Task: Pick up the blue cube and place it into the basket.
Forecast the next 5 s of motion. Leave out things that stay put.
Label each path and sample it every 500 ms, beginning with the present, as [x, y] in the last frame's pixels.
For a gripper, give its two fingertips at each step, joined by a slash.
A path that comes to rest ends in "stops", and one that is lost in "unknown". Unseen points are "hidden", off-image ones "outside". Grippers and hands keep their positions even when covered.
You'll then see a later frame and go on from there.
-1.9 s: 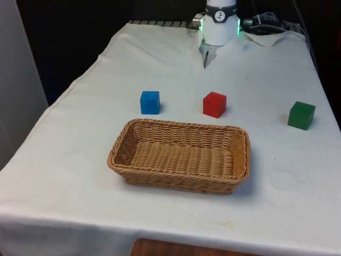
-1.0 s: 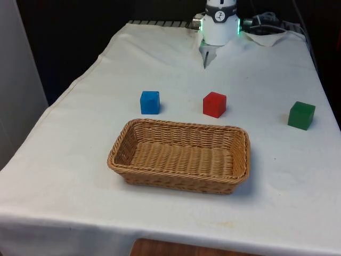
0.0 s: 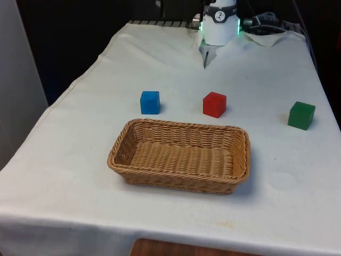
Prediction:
black two-finger gripper: [162, 18]/[201, 21] [155, 25]/[193, 28] [150, 36]/[187, 38] [139, 47]/[175, 49] [132, 60]/[166, 62] [131, 70]/[165, 71] [131, 79]/[164, 81] [131, 88]/[163, 89] [133, 93]/[161, 95] [135, 99]/[158, 101] [136, 103]/[156, 105]

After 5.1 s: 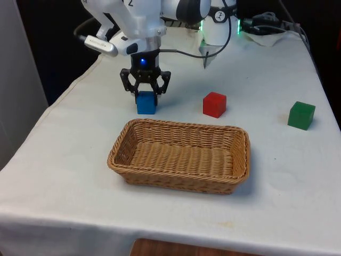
blue cube: [146, 102] [144, 99] [143, 89] [143, 80] [144, 72] [144, 68] [143, 65] [141, 69] [140, 73] [141, 81] [147, 93]
black two-finger gripper: [136, 103]/[156, 105] [135, 99]/[155, 101] [133, 90]/[154, 92] [132, 81]/[154, 83] [133, 73]/[155, 75] [133, 69]/[155, 70] [132, 67]/[155, 68] [130, 70]/[153, 72] [128, 75]/[153, 77] [128, 82]/[154, 84] [134, 95]/[160, 97]

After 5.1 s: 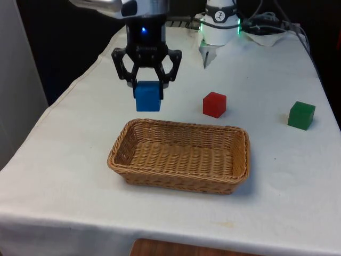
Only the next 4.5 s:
blue cube: [148, 96] [156, 117] [162, 133] [168, 146] [173, 151] [175, 153] stops
black two-finger gripper: [135, 98]/[161, 99] [143, 118]/[169, 119] [149, 136]/[176, 137] [155, 148]/[181, 148] [160, 153]/[186, 153] [159, 150]/[189, 150] [155, 142]/[192, 141] [151, 133]/[196, 133] [152, 116]/[197, 115] [155, 104]/[199, 102]

